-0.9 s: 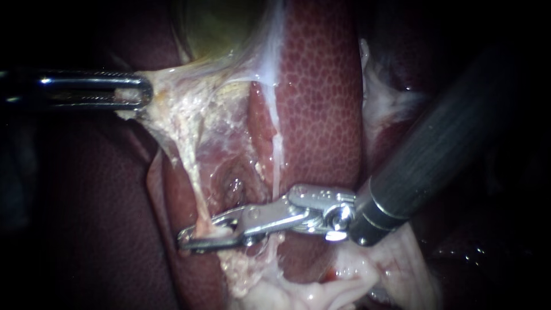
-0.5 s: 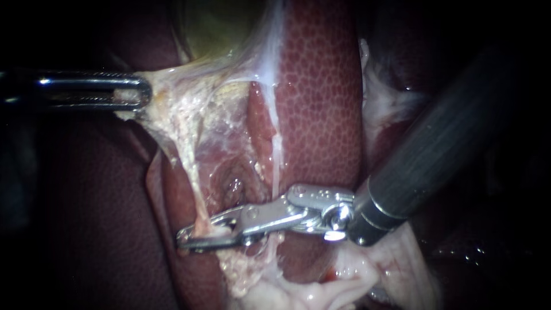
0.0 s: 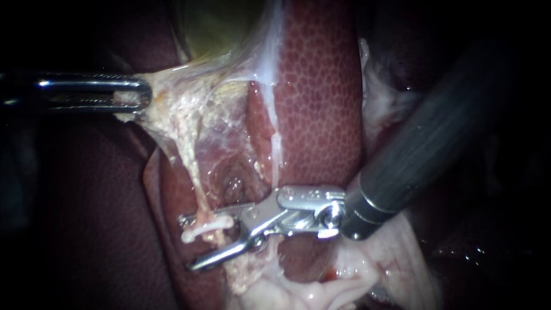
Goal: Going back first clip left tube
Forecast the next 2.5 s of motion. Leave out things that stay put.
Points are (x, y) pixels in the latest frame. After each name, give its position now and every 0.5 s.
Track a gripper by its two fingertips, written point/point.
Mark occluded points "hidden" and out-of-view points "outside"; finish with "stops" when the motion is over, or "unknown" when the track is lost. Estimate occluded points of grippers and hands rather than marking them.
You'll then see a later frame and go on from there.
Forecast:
white surgical clip: (208, 228) (209, 229) (211, 230) (213, 230) (225, 232) (245, 233)
cystic duct with gallbladder neck: (186, 151) (186, 152) (186, 153) (189, 153) (208, 155) (238, 162)
left gripper: (151, 90)/(148, 102) (150, 91)/(148, 103) (150, 92)/(147, 103) (153, 93)/(151, 104) (180, 99)/(177, 110) (228, 114)/(225, 123)
right gripper: (180, 220)/(189, 267) (204, 200)/(215, 247) (240, 179)/(253, 226) (310, 155)/(325, 208) (325, 153)/(341, 208) (325, 151)/(339, 205)

